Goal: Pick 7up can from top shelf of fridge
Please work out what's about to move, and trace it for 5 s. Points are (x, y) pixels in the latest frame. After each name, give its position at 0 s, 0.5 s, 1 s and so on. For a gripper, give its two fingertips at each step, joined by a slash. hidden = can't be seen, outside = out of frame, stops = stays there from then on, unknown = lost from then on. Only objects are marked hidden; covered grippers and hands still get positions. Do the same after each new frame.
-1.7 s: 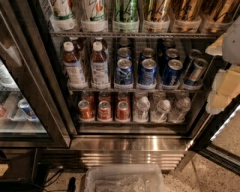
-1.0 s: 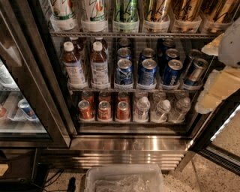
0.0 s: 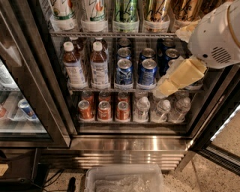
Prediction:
robot gripper with yellow fingers: (156, 95)/(176, 33) (131, 92)/(160, 35) (106, 81)/(141, 30) (81, 62)/(122, 20) (73, 55)/(116, 16) (54, 51)/(113, 9) (50, 49)/(116, 7) (56, 46)/(123, 10) (59, 42)/(125, 15) (57, 43)/(121, 14) (53, 39)/(116, 11)

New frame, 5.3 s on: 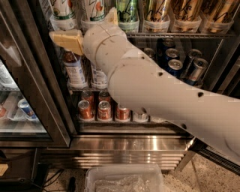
robot gripper with yellow fingers: (50, 34)/(114, 8) (50, 26)/(104, 5) (47, 22)/(102, 1) (54, 18)/(107, 0) (60, 14)/(108, 0) (62, 14)/(107, 0) (69, 10)/(105, 0) (70, 9)/(106, 0) (72, 7)/(106, 0) (74, 5)/(107, 0) (76, 4)/(108, 0)

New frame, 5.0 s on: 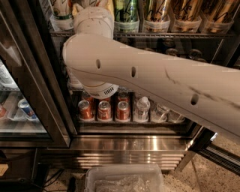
white 7up can: (94, 10) (94, 9) (94, 9) (94, 8) (93, 7) hidden hidden hidden hidden (104, 13) (119, 24)
robot gripper with yellow fingers: (76, 4)/(108, 0) (79, 5)/(108, 1) (81, 5)/(108, 1) (80, 5)/(107, 1) (80, 4)/(107, 0) (79, 0)/(107, 0) (78, 0)/(107, 0) (79, 1)/(109, 0) (80, 6)/(111, 1) (86, 13)/(117, 5) (104, 28)/(131, 18)

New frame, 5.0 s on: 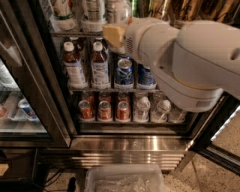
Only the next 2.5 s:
white 7up can: (119, 24) (128, 23) (137, 23) (144, 26) (148, 38) (150, 45)
robot gripper with yellow fingers: (104, 28)/(131, 18) (113, 28)/(136, 17) (122, 28)/(142, 16) (129, 32)/(146, 19) (132, 43)/(148, 29) (135, 50)/(149, 36)

